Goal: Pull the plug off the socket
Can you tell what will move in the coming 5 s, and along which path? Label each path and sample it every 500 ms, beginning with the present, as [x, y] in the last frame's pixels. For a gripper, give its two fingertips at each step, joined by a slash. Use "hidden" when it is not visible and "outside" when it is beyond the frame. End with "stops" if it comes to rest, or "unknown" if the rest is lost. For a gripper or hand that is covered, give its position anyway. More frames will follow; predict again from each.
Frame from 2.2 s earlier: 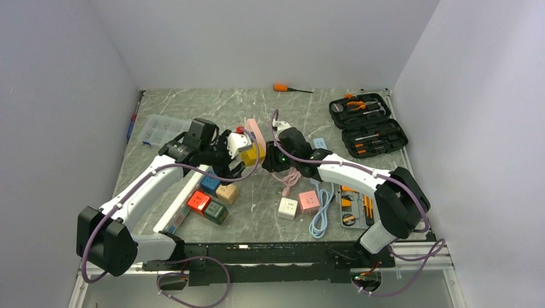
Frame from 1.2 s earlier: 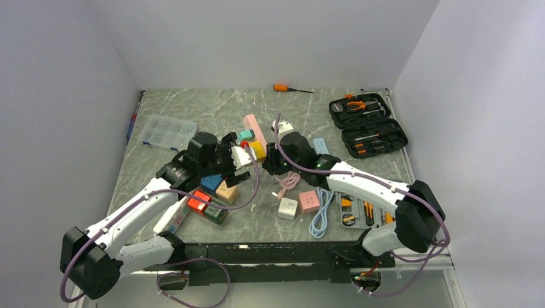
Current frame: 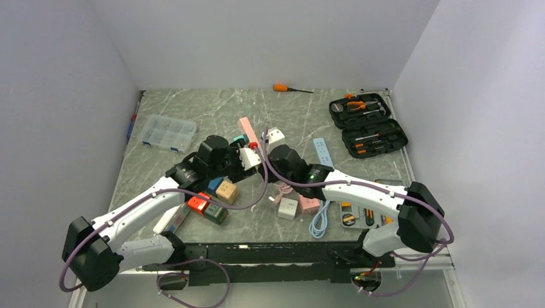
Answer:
pink power strip: [253, 139] [252, 138] [253, 137] [255, 137] [276, 135] [301, 131] [297, 123] [298, 120] [294, 128] [280, 138] [268, 147]
small teal plug: [239, 140] [238, 139] [240, 138] [242, 138] [265, 133] [290, 126] [285, 118] [286, 113] [282, 124] [267, 134] hidden
light blue power strip: [324, 155] [324, 155] [324, 155] [324, 155] [328, 155] [335, 155] [335, 155] hidden [335, 155] stops
robot's left gripper: [243, 151]/[250, 168] [240, 151]/[248, 167] [242, 150]/[249, 166] [244, 150]/[251, 166] [243, 150]/[250, 166] [230, 161]/[236, 176] [244, 161]/[250, 176] [253, 177]/[259, 191] [256, 176]/[264, 198] [233, 133]/[248, 155] [244, 134]/[256, 156]
robot's right gripper: [259, 169]/[265, 166] [258, 166]/[264, 164] [261, 165]/[266, 163] [263, 165]/[269, 162] [264, 164]/[270, 162] [299, 158]/[306, 157] [289, 141]/[296, 141] [297, 149]/[303, 149] [295, 154]/[301, 153] [284, 164]/[290, 162] [270, 168]/[276, 165]

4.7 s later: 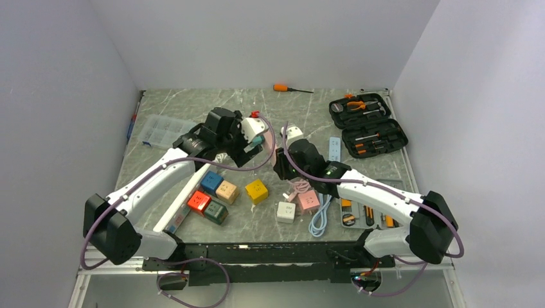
pink power strip: [272, 145] [265, 149] [265, 148] [262, 147] [260, 146] [261, 143] [261, 142] [256, 145] [271, 141] [287, 138] [284, 130]
robot's left gripper: [239, 133]/[252, 155] [243, 136]/[252, 150] [246, 141]/[249, 146] [243, 138]/[247, 144] [243, 138]/[246, 144] [244, 136]/[247, 142] [244, 135]/[247, 142] [238, 137]/[241, 143] [238, 138]/[241, 144] [230, 144]/[233, 150] [231, 148]/[234, 155]
robot's right gripper: [275, 167]/[282, 165] [268, 169]/[274, 166] [266, 169]/[273, 166] [257, 155]/[277, 149] [252, 156]/[260, 152] [255, 153]/[261, 150] [258, 152]/[263, 150] [251, 153]/[256, 151] [251, 155]/[255, 153] [278, 146]/[283, 146] [281, 140]/[287, 141]

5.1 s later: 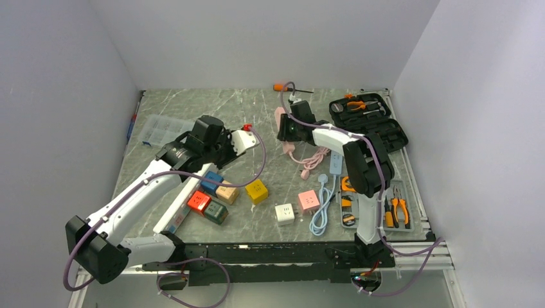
yellow cube adapter: [256, 191] [257, 191] [257, 191] [257, 191] [256, 191] [256, 191] hidden hidden [263, 181] [264, 183] [271, 189]
robot's left gripper: [232, 150]/[235, 156] [240, 155]/[242, 161] [275, 162]/[276, 168] [287, 177]/[288, 182] [284, 163]/[290, 182] [200, 126]/[217, 138] [190, 163]/[207, 173] [186, 173]/[202, 186] [183, 176]/[200, 188] [180, 175]/[198, 187] [178, 174]/[196, 186]
robot's right gripper: [279, 137]/[287, 138] [271, 131]/[291, 131] [319, 100]/[341, 109] [331, 125]/[354, 135] [331, 129]/[354, 139] [264, 173]/[288, 166] [243, 201]/[264, 186] [273, 190]/[292, 181] [276, 175]/[294, 169] [248, 174]/[260, 168] [258, 179]/[267, 173]

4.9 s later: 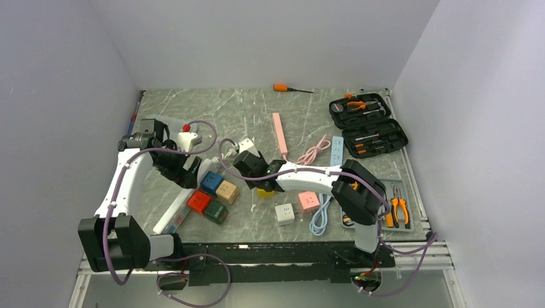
yellow cube adapter: [265, 187] [291, 194] [292, 193] hidden hidden [293, 191] stops
long white power strip: [186, 197] [186, 197] [186, 197] [186, 197] [186, 197] [186, 197] [186, 197] [195, 191] [211, 179] [221, 173] [220, 172]
blue cube adapter: [211, 182] [211, 182] [211, 182] [211, 182] hidden [211, 182] [212, 181] [221, 176] [237, 167] [246, 163] [247, 163]
beige cube adapter: [227, 191] [227, 191] [227, 191] [227, 191] hidden hidden hidden [234, 185] [249, 178] [256, 174] [257, 174]
dark green cube adapter: [215, 212] [215, 212] [215, 212] [215, 212] [215, 212] [215, 212] [216, 211] [223, 206] [236, 197] [243, 192] [242, 192]
robot's left gripper: [179, 175]/[196, 186] [178, 174]/[195, 185] [173, 170]/[191, 180] [156, 169]/[176, 177] [151, 175]/[171, 183] [148, 177]/[168, 186] [149, 180]/[168, 188] [158, 179]/[176, 189] [188, 174]/[200, 190] [195, 174]/[207, 189] [201, 177]/[212, 191]
robot's right gripper: [252, 178]/[261, 173] [288, 176]/[297, 172] [248, 169]/[265, 160] [244, 189]/[258, 180] [205, 198]/[222, 180] [196, 214]/[210, 194] [197, 215]/[207, 199] [210, 199]/[220, 187] [225, 186]/[236, 176] stops

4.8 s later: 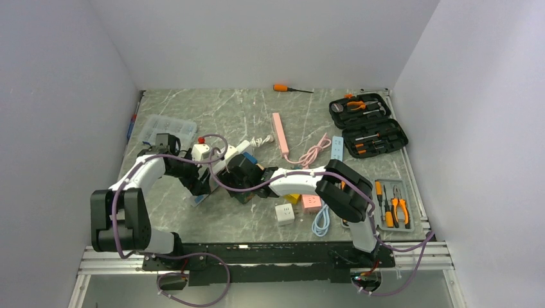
long white power strip: [221, 173] [220, 172] [219, 171] [217, 168] [215, 165] [205, 158] [205, 159] [207, 161] stops
blue cube adapter: [246, 163] [247, 163] [248, 163] [246, 161] [244, 158] [234, 149] [234, 149] [235, 153] [236, 157] stops
beige cube adapter: [256, 174] [257, 174] [258, 174] [256, 172] [255, 170] [246, 160] [246, 159] [247, 164] [248, 168] [249, 172] [250, 173]
red cube adapter: hidden hidden [230, 184] hidden hidden hidden [232, 200] stops
dark green cube adapter: [243, 192] [242, 193] [242, 193] [240, 191] [238, 189] [245, 205] [246, 212] stops
robot's left gripper: [199, 177]/[211, 191] [206, 182]/[211, 188] [208, 183]/[212, 187] [207, 182]/[211, 187] [201, 177]/[206, 181] [192, 168]/[198, 172] [194, 169]/[200, 173] [196, 172]/[202, 176] [196, 174]/[202, 179] stops
robot's right gripper: [226, 187]/[238, 177] [225, 187]/[237, 177] [220, 189]/[237, 176] [223, 184]/[234, 176] [219, 180]/[231, 171] [224, 196]/[236, 186] [223, 208]/[240, 192] [224, 159]/[245, 145] [233, 162]/[252, 148] [230, 163]/[247, 149] [230, 167]/[247, 154]

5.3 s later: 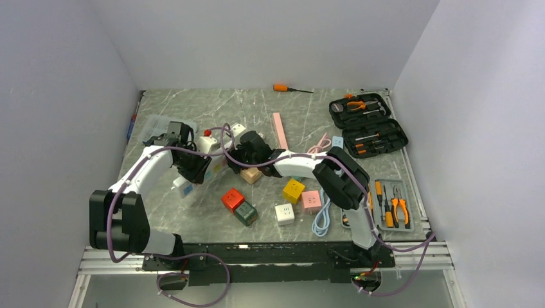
long white power strip: [209, 164] [213, 165] [210, 161] [201, 153] [208, 149] [219, 148] [224, 147] stops
beige cube adapter: [251, 174] [257, 176] [261, 181] [265, 185] [266, 185] [266, 184] [266, 184] [266, 184] hidden hidden [266, 184]
robot's left gripper: [198, 177]/[203, 182] [201, 177]/[206, 182] [188, 166]/[194, 171] [184, 164]/[190, 168] [197, 157]/[202, 161] [208, 156]/[213, 161] [208, 153]/[221, 167] [181, 136]/[197, 148] [179, 161]/[195, 171] [177, 159]/[193, 170] [171, 158]/[190, 168]
robot's right gripper: [230, 164]/[241, 155] [236, 165]/[248, 157] [242, 169]/[253, 161] [245, 174]/[256, 166] [246, 175]/[265, 164] [260, 150]/[282, 142] [273, 165]/[296, 159] [263, 190]/[277, 181] [256, 203]/[258, 201] [244, 217]/[245, 216] [214, 216]/[216, 213]

